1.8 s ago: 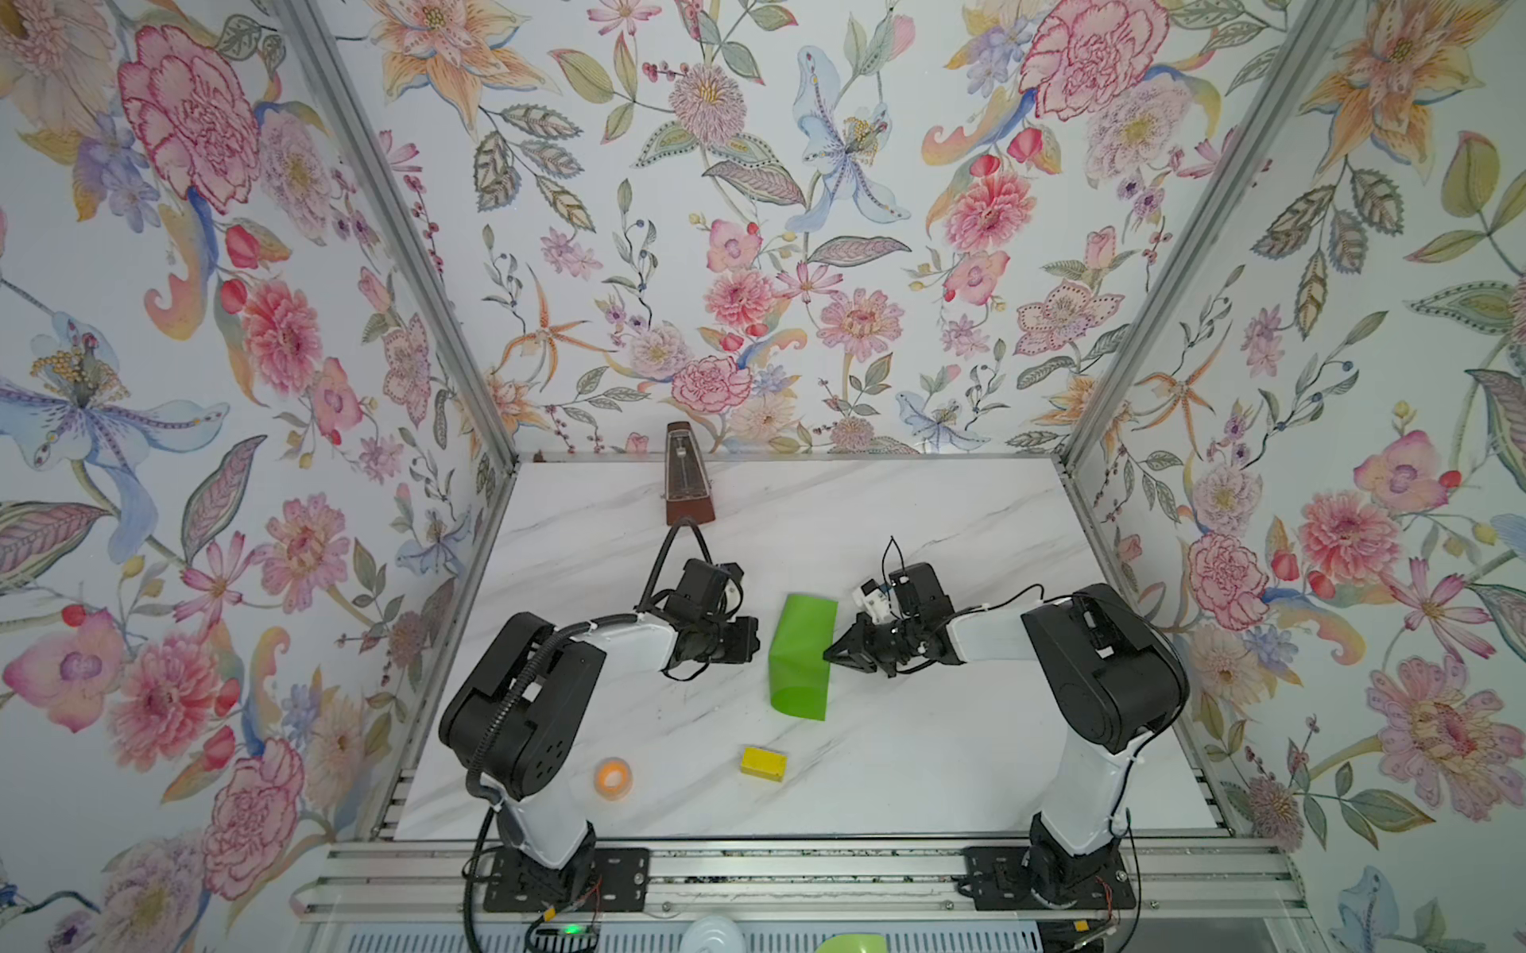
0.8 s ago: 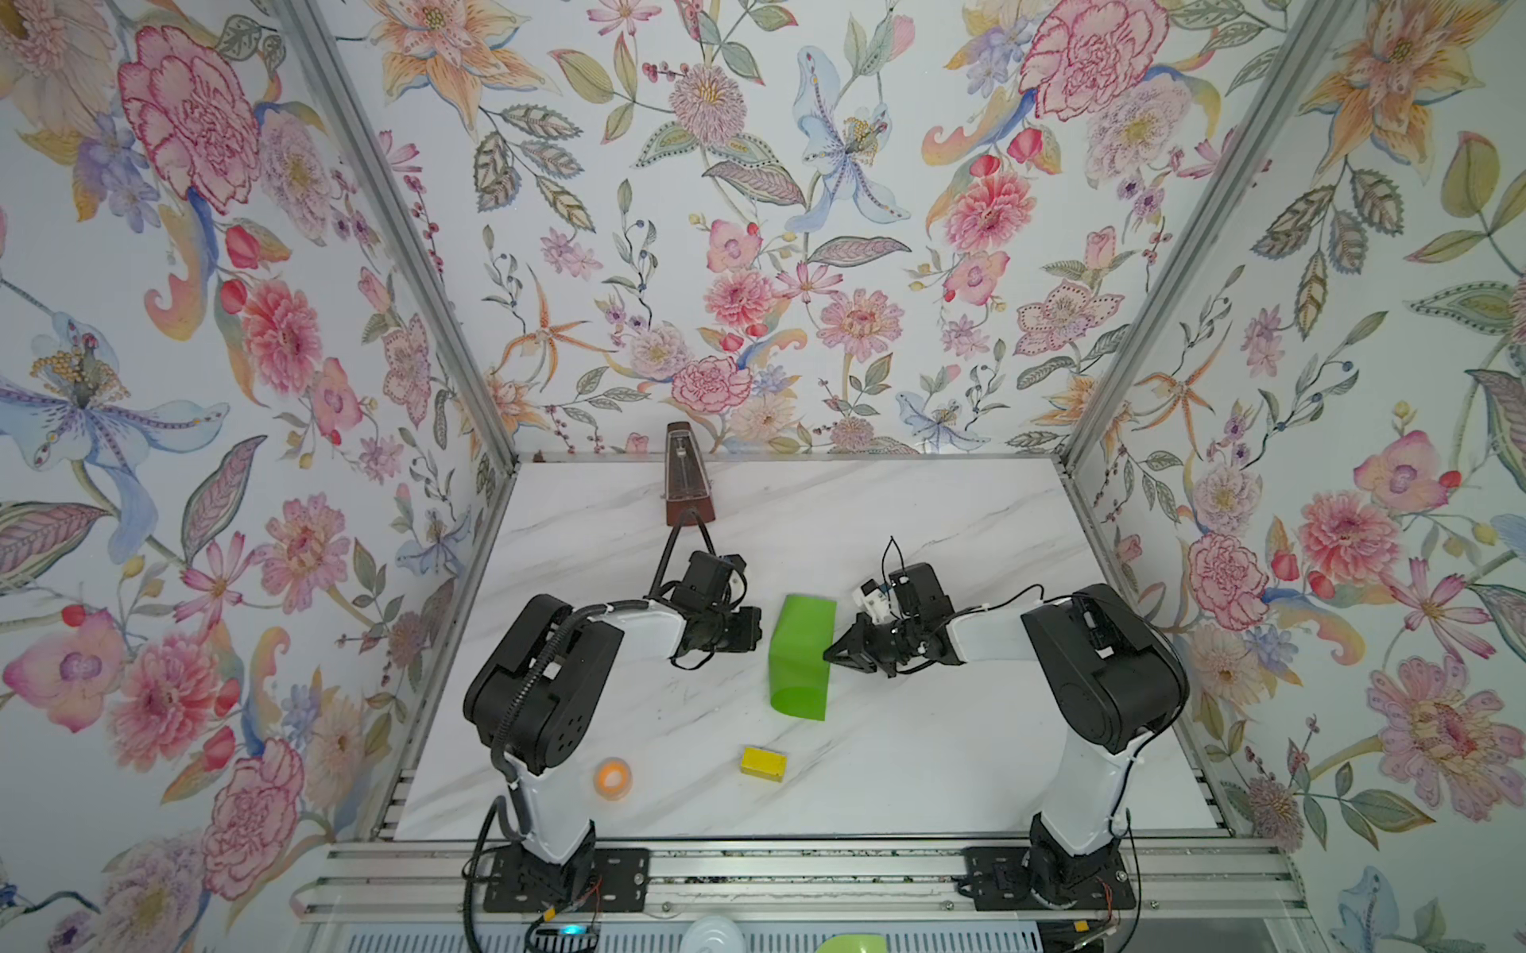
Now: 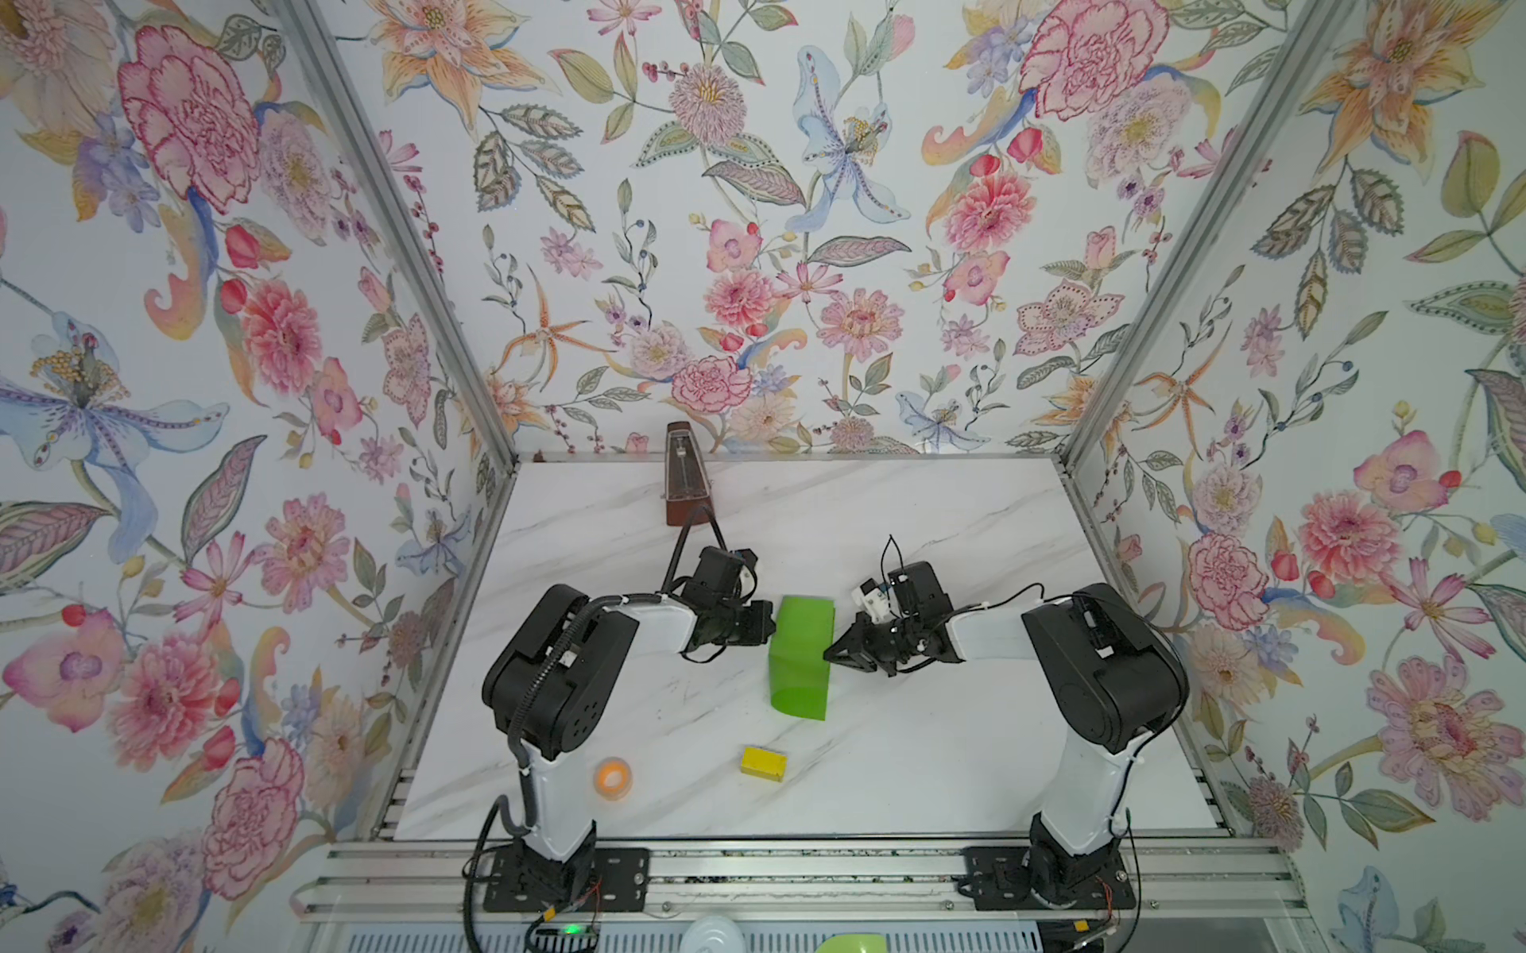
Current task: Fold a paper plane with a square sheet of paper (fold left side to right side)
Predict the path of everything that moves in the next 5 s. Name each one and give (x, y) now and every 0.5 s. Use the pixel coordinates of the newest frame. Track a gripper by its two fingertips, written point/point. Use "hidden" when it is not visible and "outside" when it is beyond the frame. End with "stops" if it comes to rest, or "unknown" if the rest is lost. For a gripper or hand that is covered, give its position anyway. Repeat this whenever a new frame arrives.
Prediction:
robot's left gripper: (773, 628)/(773, 628) (781, 620)/(781, 620) (779, 618)/(779, 618) (776, 606)/(776, 606) (784, 610)/(784, 610) (771, 596)/(771, 596) (771, 601)/(771, 601) (771, 684)/(771, 684) (743, 678)/(743, 678) (787, 659)/(787, 659) (748, 671)/(748, 671)

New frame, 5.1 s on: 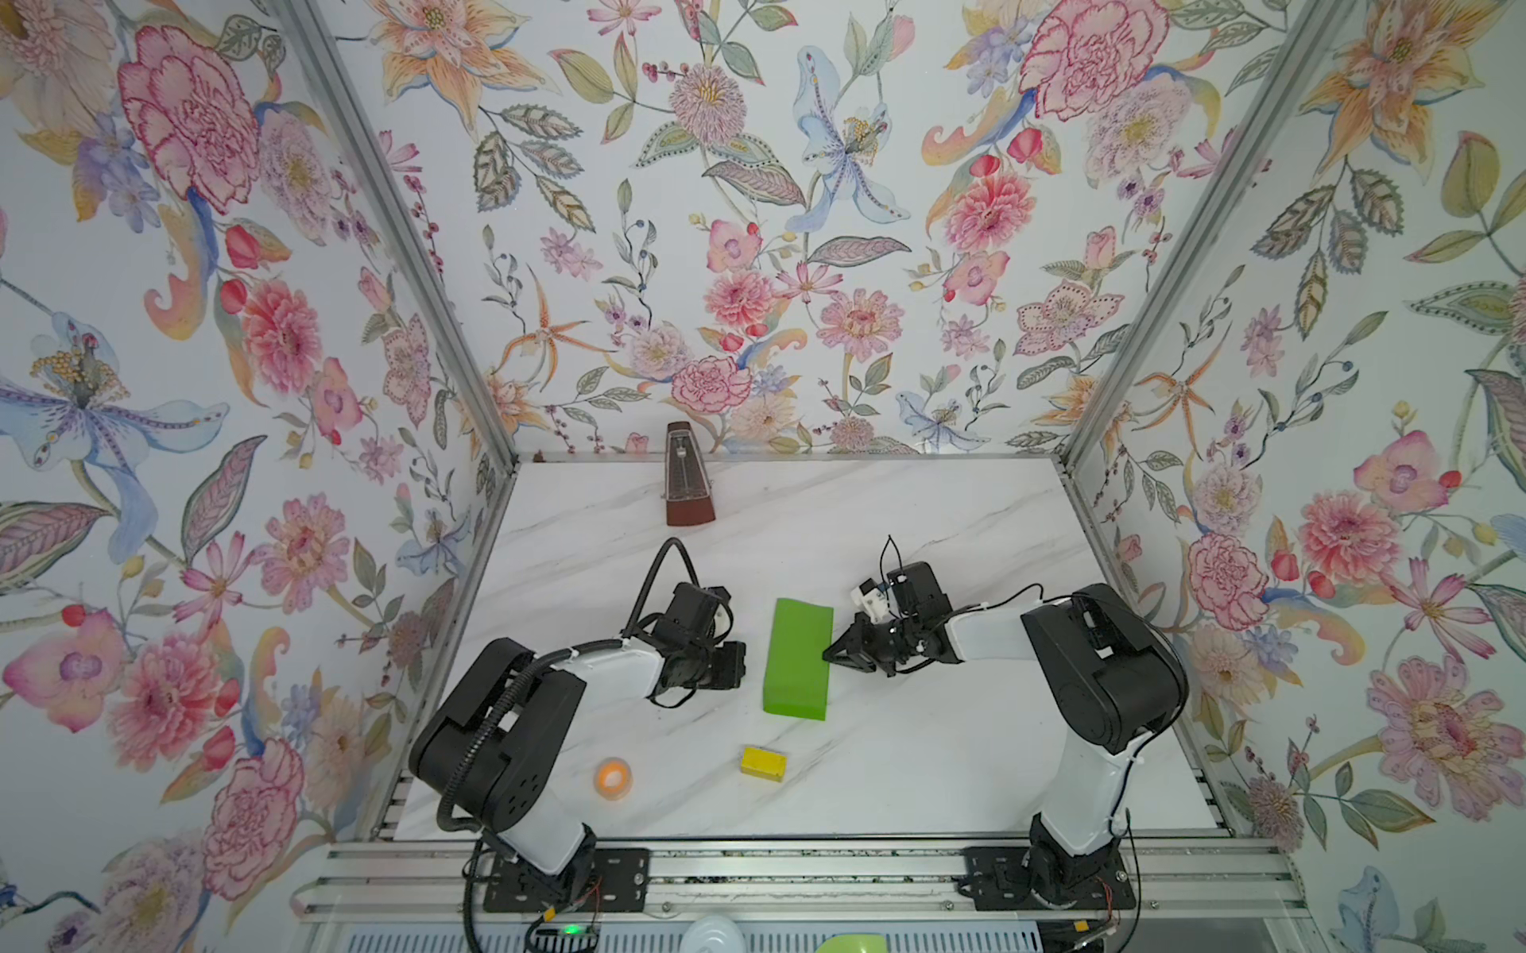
robot's left gripper: (743, 672)/(743, 672) (784, 683)/(784, 683) (763, 707)/(763, 707) (733, 696)/(733, 696) (799, 692)/(810, 702) (815, 695)/(832, 715) (811, 701)/(821, 714) (817, 710)/(817, 710) (848, 680)/(848, 680) (853, 672)/(853, 672) (851, 667)/(851, 667)
robot's right gripper: (824, 658)/(824, 658) (824, 658)/(824, 658) (824, 658)/(824, 658) (824, 659)/(824, 659) (825, 663)/(825, 663) (824, 663)/(824, 663) (824, 663)/(824, 663) (826, 663)/(826, 663) (853, 635)/(865, 643) (865, 673)/(865, 673) (858, 679)/(858, 679)

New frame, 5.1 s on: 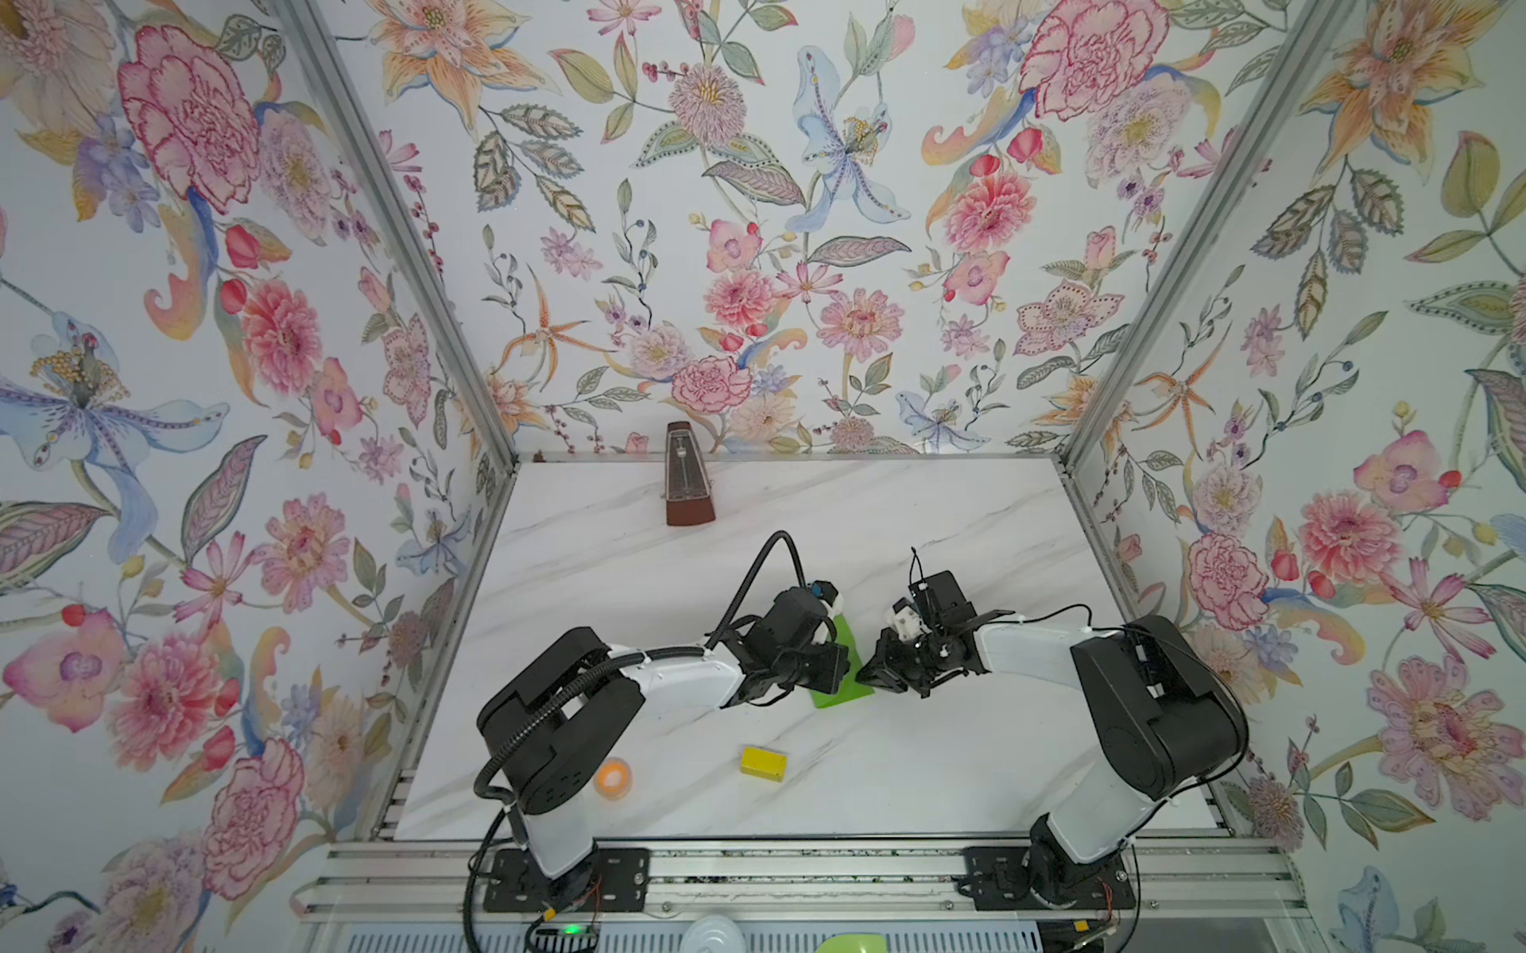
robot's left gripper: (847, 667)/(847, 667) (817, 659)/(817, 659) stops
robot's right gripper: (858, 679)/(858, 679) (857, 679)/(857, 679) (856, 679)/(856, 679) (856, 678)/(856, 678) (858, 672)/(864, 676) (836, 649)/(848, 659) (822, 653)/(833, 663) stops

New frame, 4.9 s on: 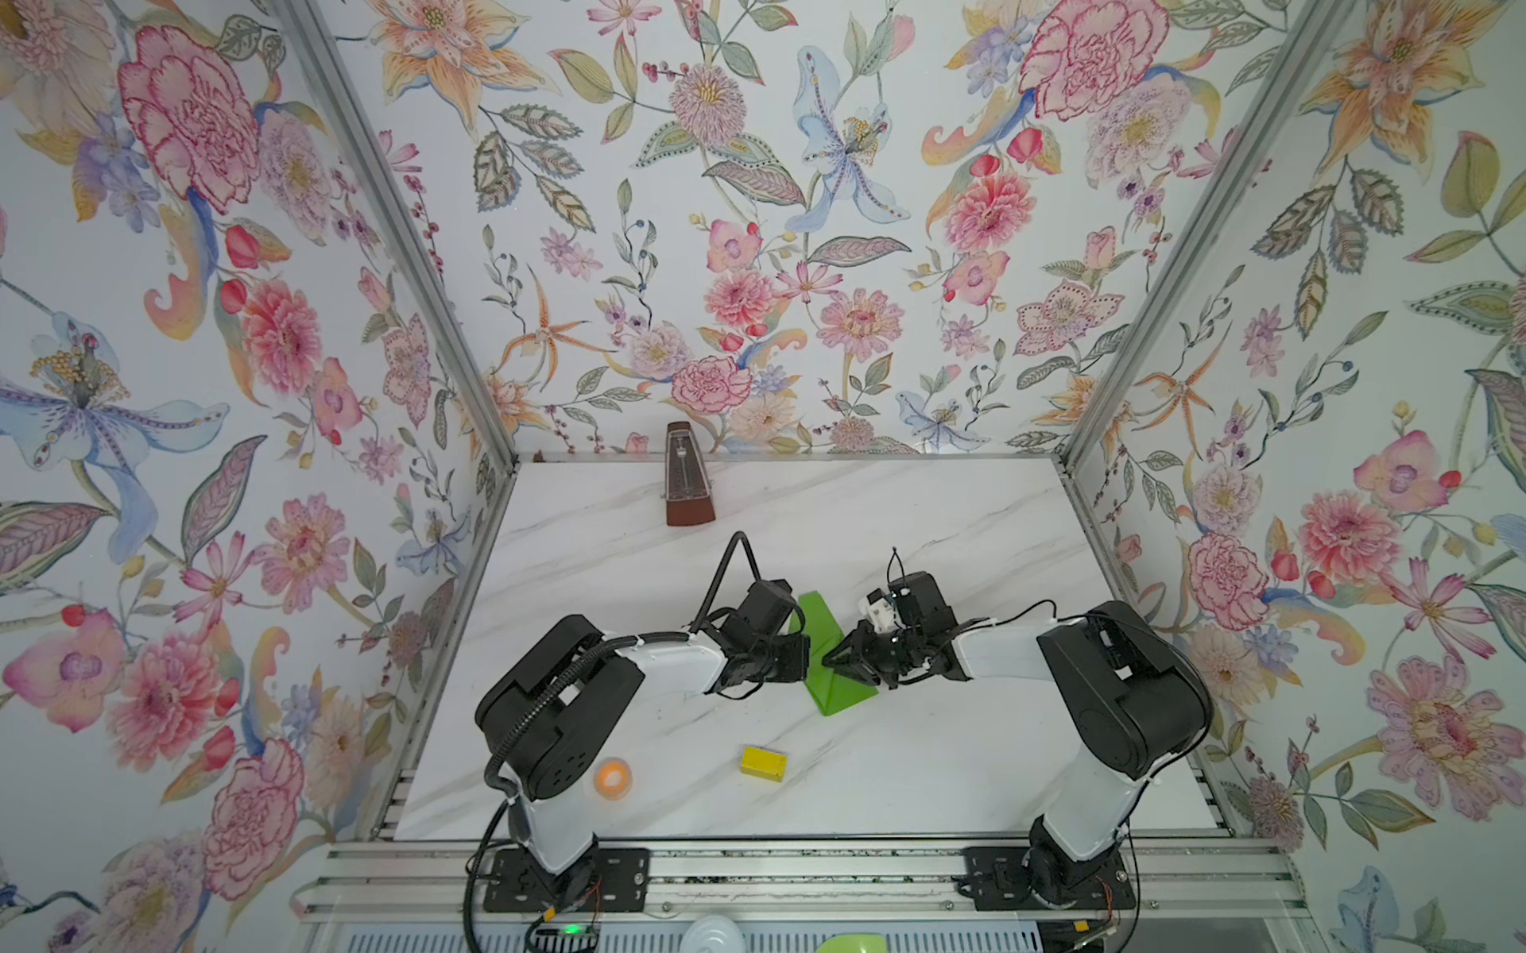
robot's right gripper: (824, 662)/(830, 668) (825, 663)/(830, 668) (828, 668)/(829, 669) (829, 668)/(829, 668) (829, 668)/(829, 668) (830, 653)/(833, 656) (819, 665)/(819, 665) (828, 680)/(828, 680) stops

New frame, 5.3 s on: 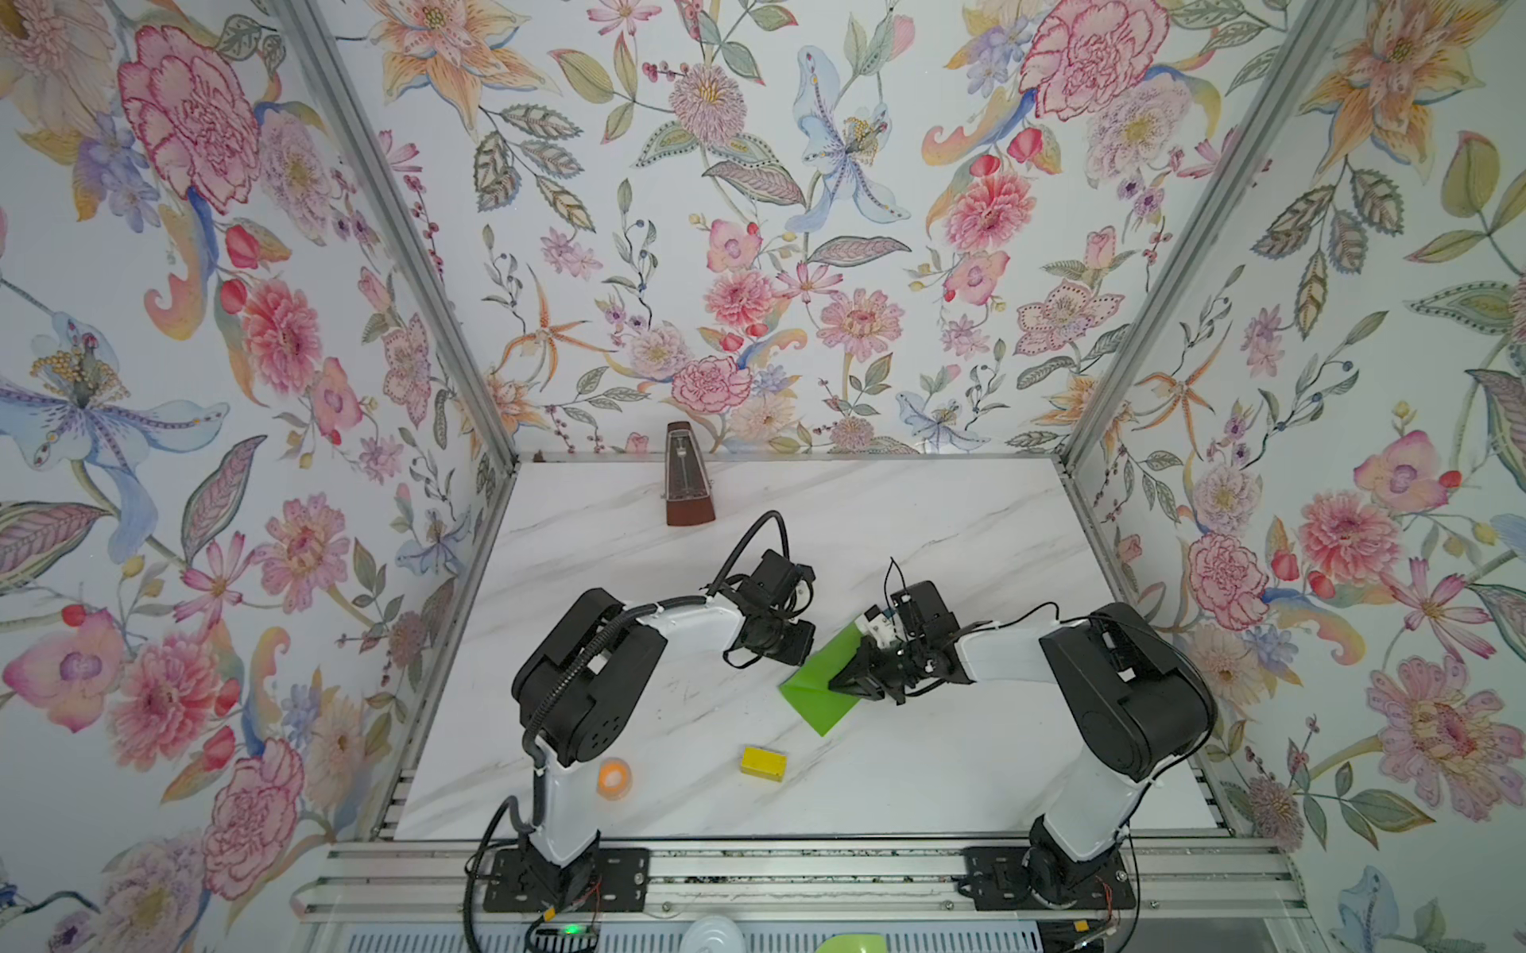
robot's left gripper: (804, 649)/(808, 650) (819, 660)/(822, 661) (816, 681)/(816, 681) (808, 683)/(808, 683) (774, 682)/(774, 682) (756, 676)/(756, 676) (807, 671)/(807, 671) (803, 678)/(803, 678) (801, 679)/(801, 679) (793, 686)/(794, 686) (799, 696)/(803, 696)
robot's right gripper: (831, 688)/(831, 688) (825, 684)/(825, 684) (825, 684)/(825, 684) (825, 684)/(825, 684) (826, 684)/(826, 684) (827, 682)/(827, 682) (827, 681)/(827, 681) (840, 682)/(840, 682) (881, 692)/(881, 692) (832, 680)/(836, 682) (825, 669)/(827, 670)

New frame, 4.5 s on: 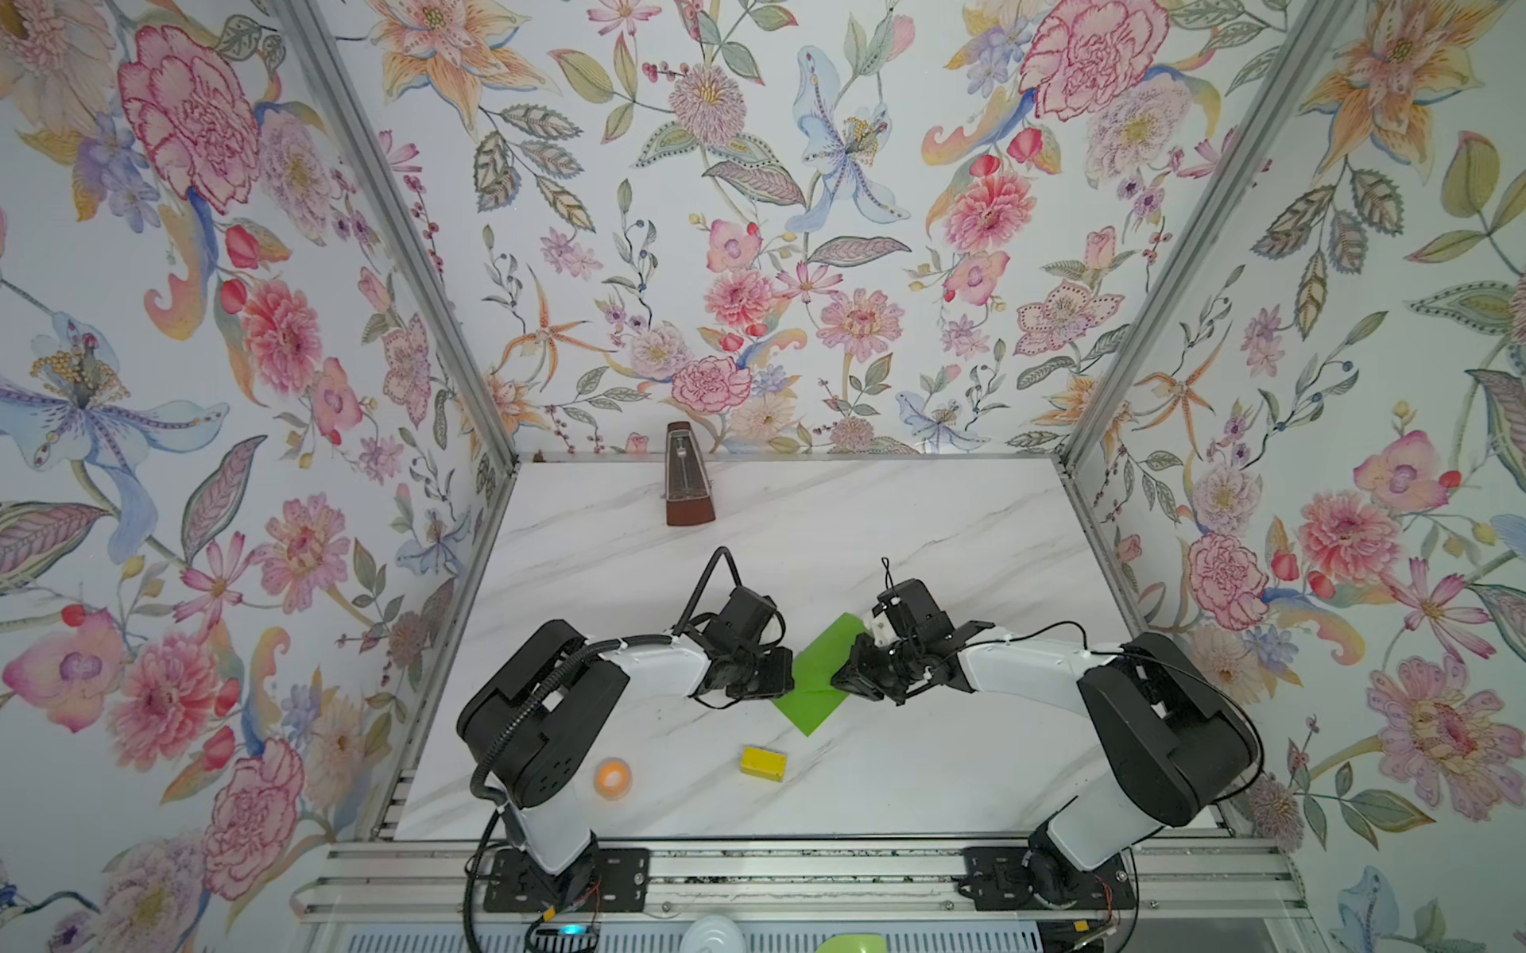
robot's left gripper: (792, 686)/(794, 686) (800, 697)/(804, 696) (803, 696)/(807, 695) (802, 695)/(808, 694) (763, 628)/(784, 622) (776, 618)/(797, 612) (779, 662)/(797, 656) (777, 671)/(795, 664) (762, 623)/(784, 616) (786, 656)/(803, 650) (792, 675)/(802, 671)

